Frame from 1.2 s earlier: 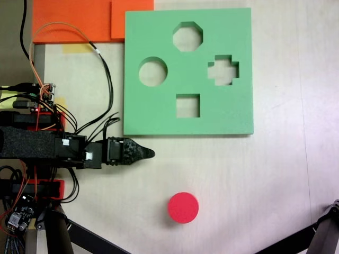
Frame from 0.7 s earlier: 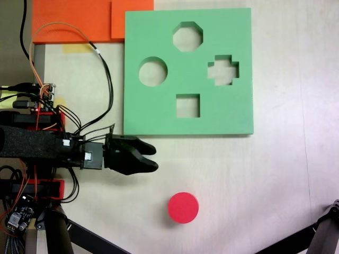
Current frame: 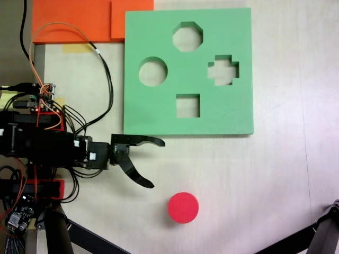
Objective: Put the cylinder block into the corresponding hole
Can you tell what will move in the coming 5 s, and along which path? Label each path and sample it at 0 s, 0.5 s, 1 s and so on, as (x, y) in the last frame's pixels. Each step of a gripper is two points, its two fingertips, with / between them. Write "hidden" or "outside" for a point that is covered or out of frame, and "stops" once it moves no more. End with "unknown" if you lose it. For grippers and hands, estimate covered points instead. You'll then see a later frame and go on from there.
red cylinder block: (183, 208) (183, 208) (181, 191) (175, 142) (169, 92) (152, 62) (151, 66) (152, 65) (152, 69) stops
black robot gripper: (164, 144)/(153, 186) (183, 169)/(166, 207) (191, 170)/(174, 206) (181, 121)/(179, 157) (172, 71)/(184, 108) (150, 44)/(172, 75) (148, 49)/(170, 78) (145, 50)/(169, 78) (143, 66)/(161, 94) (151, 108)/(155, 123) (157, 150)/(157, 150)

